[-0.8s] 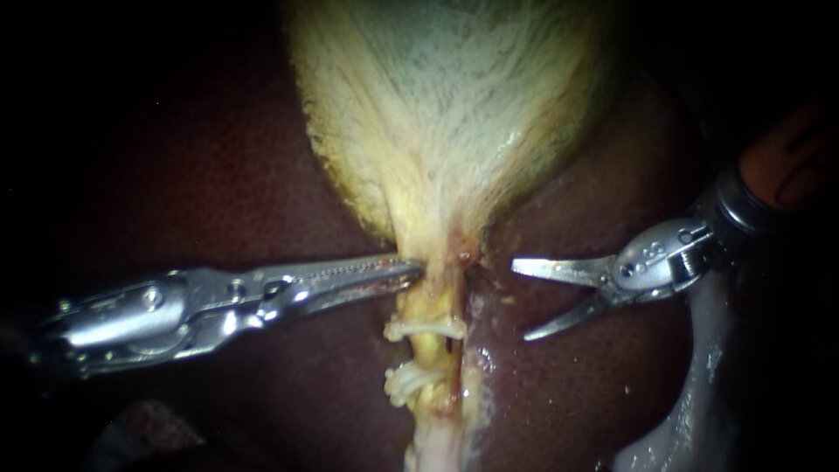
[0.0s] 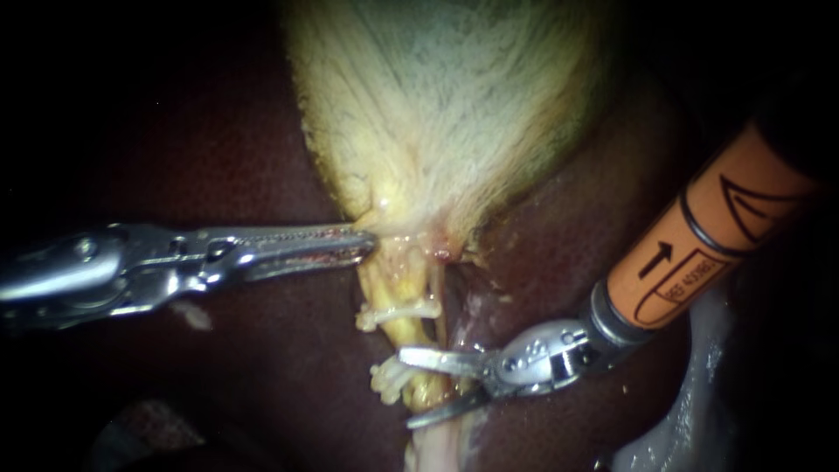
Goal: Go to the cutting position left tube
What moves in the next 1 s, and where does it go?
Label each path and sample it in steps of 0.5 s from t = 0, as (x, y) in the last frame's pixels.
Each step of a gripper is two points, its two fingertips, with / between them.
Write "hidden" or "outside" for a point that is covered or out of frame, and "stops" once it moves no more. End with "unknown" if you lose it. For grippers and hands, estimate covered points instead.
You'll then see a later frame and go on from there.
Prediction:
white surgical clip: (399, 315) (397, 325) (395, 332)
left gripper: (376, 237)/(374, 250) (374, 257)/(371, 269) (379, 262)/(375, 274)
right gripper: (400, 354)/(408, 425) (431, 325)/(438, 392) (416, 349)/(392, 412)

